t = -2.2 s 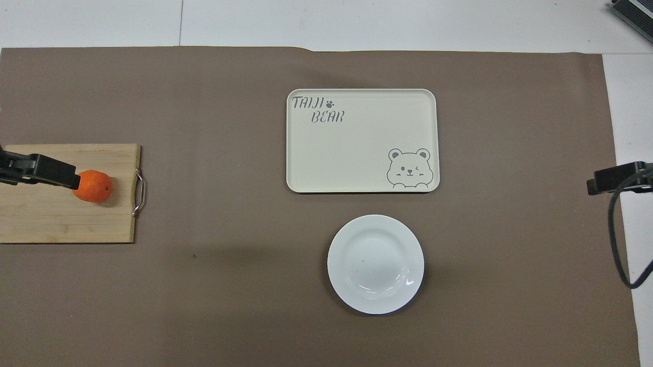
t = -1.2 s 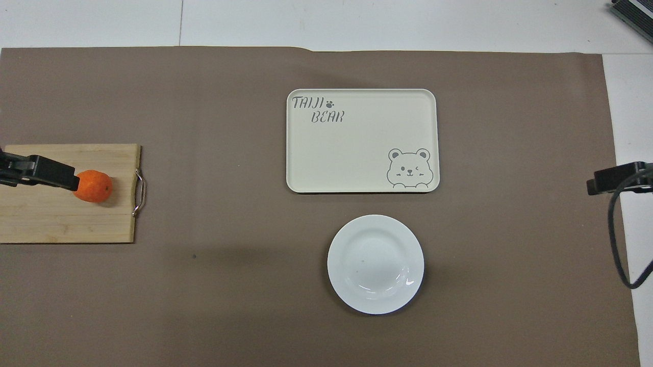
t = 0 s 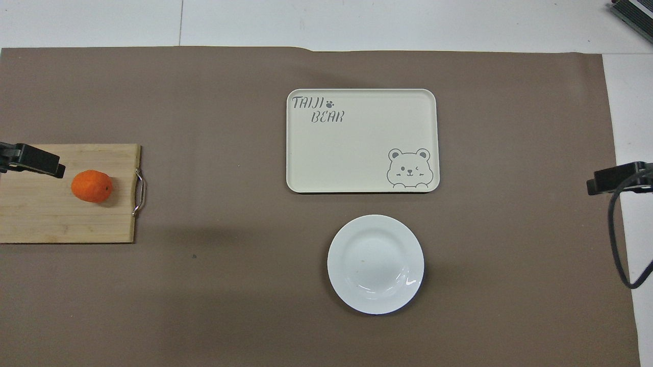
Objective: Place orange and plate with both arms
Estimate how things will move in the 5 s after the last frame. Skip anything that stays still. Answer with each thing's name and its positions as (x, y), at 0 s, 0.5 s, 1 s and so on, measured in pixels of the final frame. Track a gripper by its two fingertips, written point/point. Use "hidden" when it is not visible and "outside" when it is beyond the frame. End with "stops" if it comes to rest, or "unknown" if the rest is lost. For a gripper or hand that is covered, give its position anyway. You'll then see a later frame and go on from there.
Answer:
orange fruit: (92, 187) (92, 187) (92, 187) (92, 187) (92, 187) (89, 185) (79, 176) (84, 158) (150, 153) (237, 173) (293, 198)
robot's left gripper: (56, 170)/(3, 165) (49, 157)/outside (66, 151)/(22, 146) (92, 167)/(53, 163) (103, 182)/(66, 181) (105, 185)/(76, 186) (94, 172)/(63, 174) (92, 150)/(59, 154) (169, 145)/(136, 152) (251, 162)/(219, 172) (336, 204)/(304, 215)

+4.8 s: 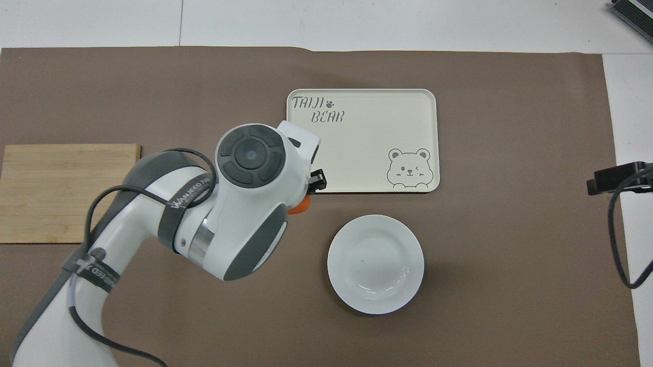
orange fruit: (293, 198) hidden hidden (372, 255) hidden hidden (372, 255) stops
robot's left gripper: (308, 188)/(276, 200) (373, 233)/(342, 244) (384, 236)/(353, 246) (389, 247)/(361, 258) (388, 249)/(356, 261) (369, 213)/(331, 226) (288, 161)/(250, 172) (195, 141)/(156, 147) (127, 144)/(82, 146) (79, 165)/(22, 163) (76, 168)/(19, 164)
robot's right gripper: outside/(594, 187) outside/(594, 187) outside/(594, 187) outside/(594, 187) outside/(594, 187) outside/(594, 187) outside/(594, 187) outside/(598, 189) (579, 191)/(536, 191) (519, 200)/(490, 201) (464, 220)/(442, 220)

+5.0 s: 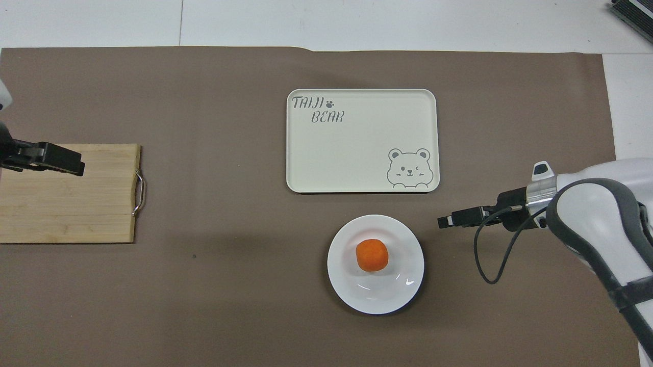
orange fruit: (372, 255) (372, 255) (372, 255) (372, 255) (369, 253) (361, 240) (360, 234) (361, 209) (360, 165) (365, 118) (362, 110)
white round plate: (375, 264) (375, 264) (375, 264) (375, 264) (374, 264) (371, 261) (368, 247) (365, 222) (364, 179) (367, 132) (365, 123)
robot's right gripper: (461, 222)/(440, 222) (435, 239)/(420, 241) (420, 246)/(405, 248) (413, 252)/(400, 253) (409, 251)/(402, 251) (406, 250)/(405, 250) (403, 237)/(403, 237) (402, 216)/(401, 216) (400, 175)/(400, 175) (406, 134)/(406, 133) (402, 124)/(401, 124)

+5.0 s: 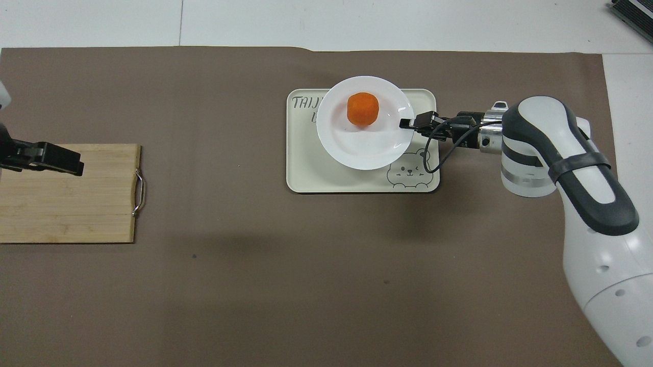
orange fruit: (362, 109) (355, 117) (353, 128) stops
white round plate: (365, 122) (359, 130) (357, 141) stops
robot's right gripper: (402, 124)/(401, 124) (394, 131)/(394, 130) (392, 141)/(392, 140) (394, 145)/(392, 143) (407, 147)/(393, 138) (427, 143)/(407, 137) (477, 137)/(447, 137) (530, 135)/(490, 138) (587, 146)/(540, 150) (645, 158)/(587, 163) (650, 184)/(592, 185)

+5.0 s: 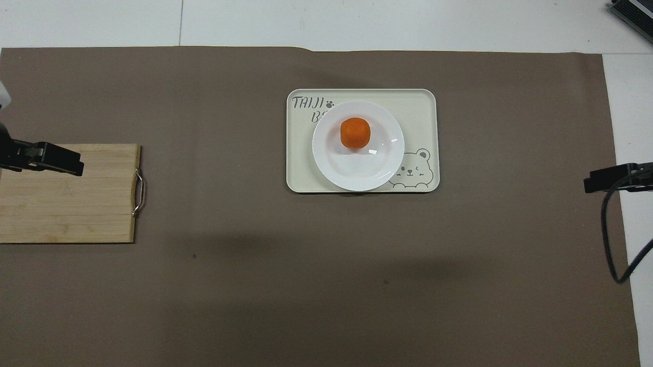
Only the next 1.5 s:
robot's right gripper: (649, 184)/(591, 185) (652, 182)/(593, 186) outside/(608, 196) outside/(603, 196)

